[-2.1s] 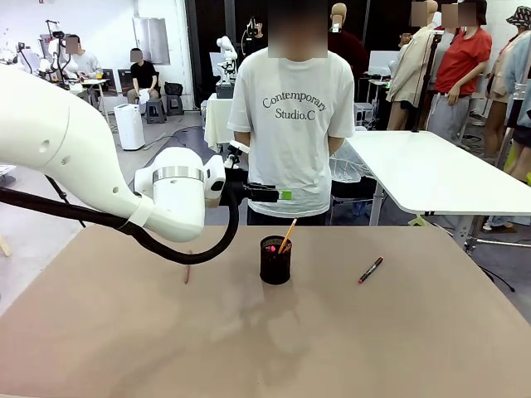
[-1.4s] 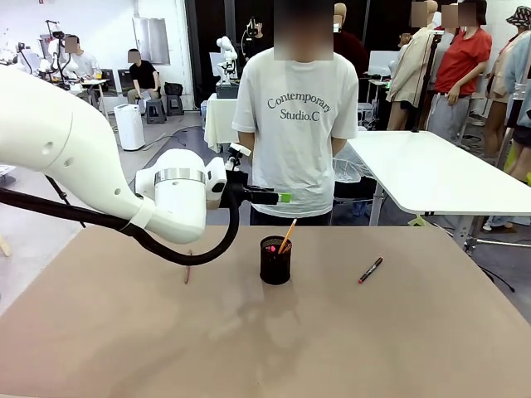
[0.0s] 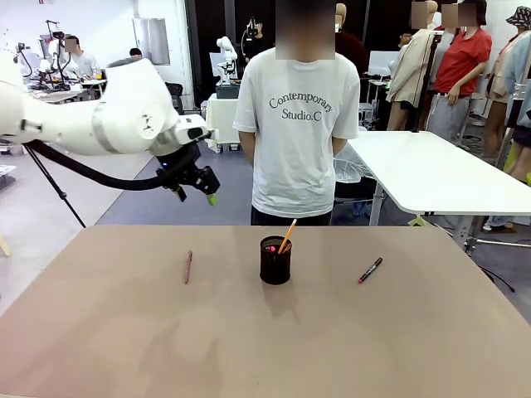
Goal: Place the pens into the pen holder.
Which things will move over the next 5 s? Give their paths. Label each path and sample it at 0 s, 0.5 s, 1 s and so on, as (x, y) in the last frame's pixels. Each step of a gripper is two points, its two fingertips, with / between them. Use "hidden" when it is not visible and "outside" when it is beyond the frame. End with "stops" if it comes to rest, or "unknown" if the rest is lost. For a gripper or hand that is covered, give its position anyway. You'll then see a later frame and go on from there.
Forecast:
dark pink pen: (188, 267) (188, 267) (188, 267) (188, 267) (188, 267) (188, 267) (188, 267) (188, 267) (183, 266) (182, 266) (191, 245)
robot's left gripper: (213, 204)/(185, 200) (219, 237)/(192, 233) (216, 248)/(188, 245) (214, 250)/(185, 248) (201, 259)/(170, 259) (200, 266)/(170, 267) (202, 260)/(172, 261) (194, 265)/(174, 265) (187, 265)/(182, 265) (186, 265)/(183, 265) (189, 249)/(186, 249)

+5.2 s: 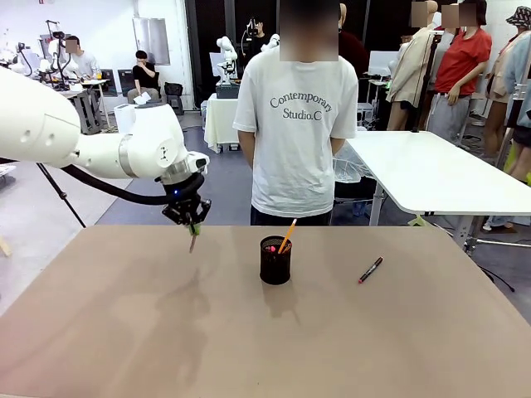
dark pink pen: (195, 235) (217, 212) (194, 210) (207, 204) (209, 204) (239, 200) (264, 210) (279, 224) (275, 219) (276, 233) (279, 251)
robot's left gripper: (196, 236)/(193, 236) (222, 207)/(220, 208) (201, 206)/(200, 207) (208, 204)/(209, 204) (213, 201)/(214, 201) (242, 194)/(243, 193) (264, 205)/(266, 204) (282, 218)/(284, 216) (276, 212)/(278, 210) (274, 219)/(276, 216) (268, 221)/(278, 210)

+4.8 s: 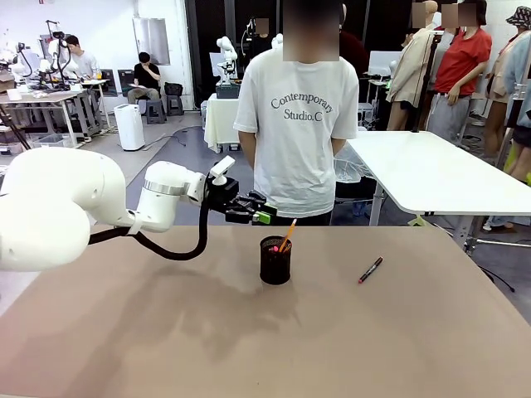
robot's left gripper: (271, 221)/(277, 214) (260, 221)/(275, 206) (257, 218)/(273, 202) (247, 214)/(261, 200) (203, 196)/(218, 186) (143, 183)/(160, 168) (130, 173)/(137, 158) stops
robot's right gripper: (529, 119)/outside (529, 119)/outside (529, 119)/outside (529, 119)/outside (529, 119)/outside (529, 119)/outside (529, 119)/outside (529, 119)/outside (508, 119)/(515, 120) (438, 122)/(427, 113) (428, 147)/(401, 136)

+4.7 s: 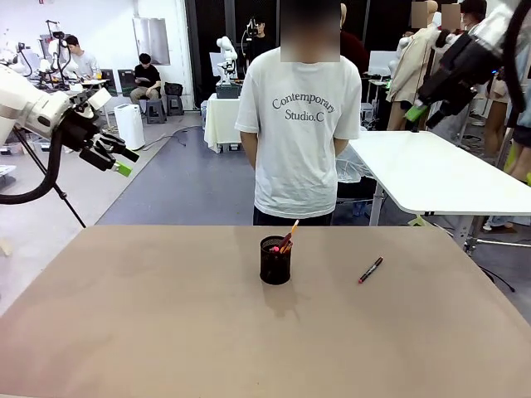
robot's right gripper: (428, 130)/(408, 120) (429, 157)/(401, 145) (431, 160)/(403, 148) (417, 186)/(382, 173) (372, 209)/(339, 200) (377, 223)/(345, 214) (402, 247)/(370, 234) (412, 257)/(379, 244) (406, 257)/(374, 244) (391, 263)/(361, 252) (390, 271)/(361, 258)

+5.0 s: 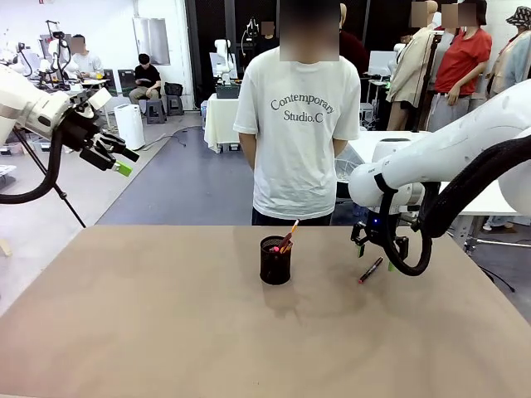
black marker with red ends: (371, 270) (371, 270) (371, 270) (373, 267) (375, 256) (384, 215) (344, 176) (316, 155) (306, 163) (296, 170) (291, 172)
robot's right gripper: (390, 271)/(361, 258) (390, 275)/(365, 262) (383, 271)/(371, 265) (378, 269)/(375, 267) (379, 257)/(375, 255) (381, 213)/(377, 211) (338, 160)/(335, 159) (330, 155)/(327, 154) (315, 138)/(313, 137) (300, 158)/(299, 159) (282, 162)/(281, 163)

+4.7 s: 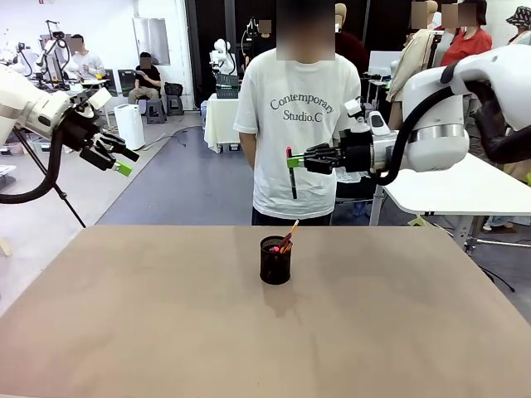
black marker with red ends: (292, 172) (290, 172) (288, 172) (281, 180) (270, 192) (268, 209) (270, 227) (270, 238) (270, 244) (270, 251) (270, 255)
robot's right gripper: (288, 162)/(288, 163) (282, 162)/(282, 163) (282, 161)/(282, 163) (282, 162)/(282, 164) (265, 180)/(266, 181) (261, 202)/(261, 204) (265, 216)/(265, 218) (265, 222)/(266, 226) (267, 216)/(271, 226) stops

